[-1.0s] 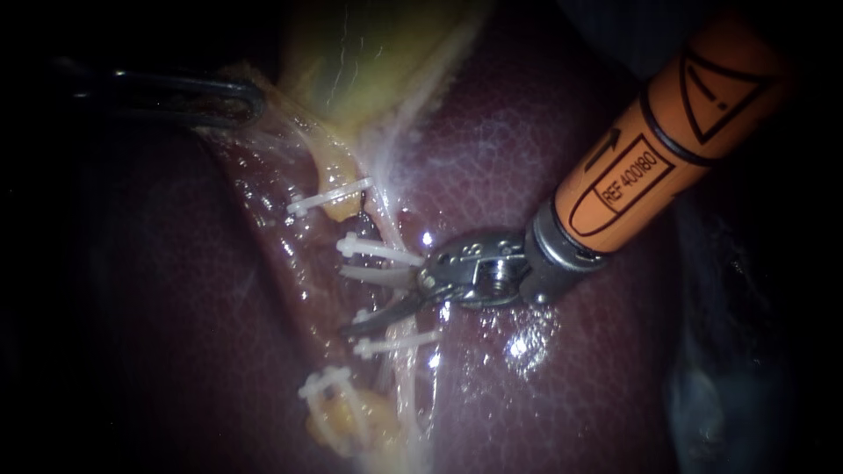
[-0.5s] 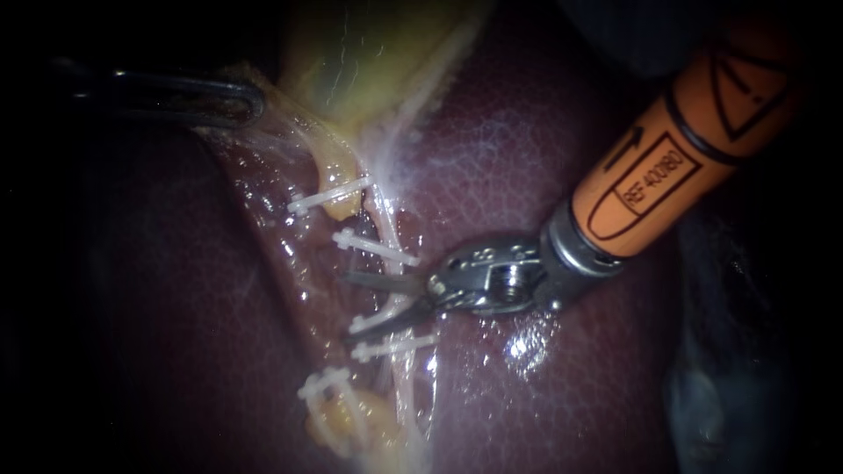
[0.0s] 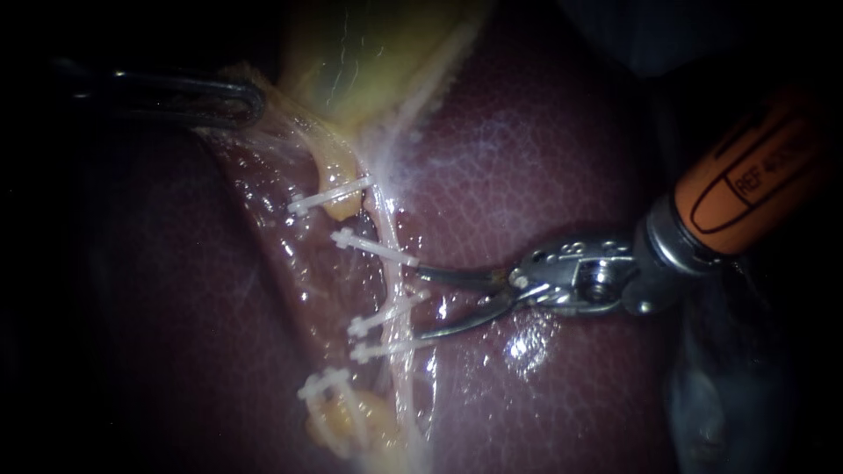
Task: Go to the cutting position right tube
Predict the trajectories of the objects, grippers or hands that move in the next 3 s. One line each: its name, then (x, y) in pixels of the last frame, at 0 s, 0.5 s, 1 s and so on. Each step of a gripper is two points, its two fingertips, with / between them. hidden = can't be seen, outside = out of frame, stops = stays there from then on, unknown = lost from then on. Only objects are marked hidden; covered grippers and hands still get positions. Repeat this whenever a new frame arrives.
pale tube with white clips: (394, 298) (394, 298) (391, 298) (377, 295) (371, 294) (367, 292) (364, 291)
right gripper: (406, 269)/(412, 338) (415, 274)/(412, 333) (400, 273)/(403, 323) (362, 273)/(354, 327) (334, 272)/(335, 324) (310, 271)/(326, 319) (286, 270)/(316, 315)

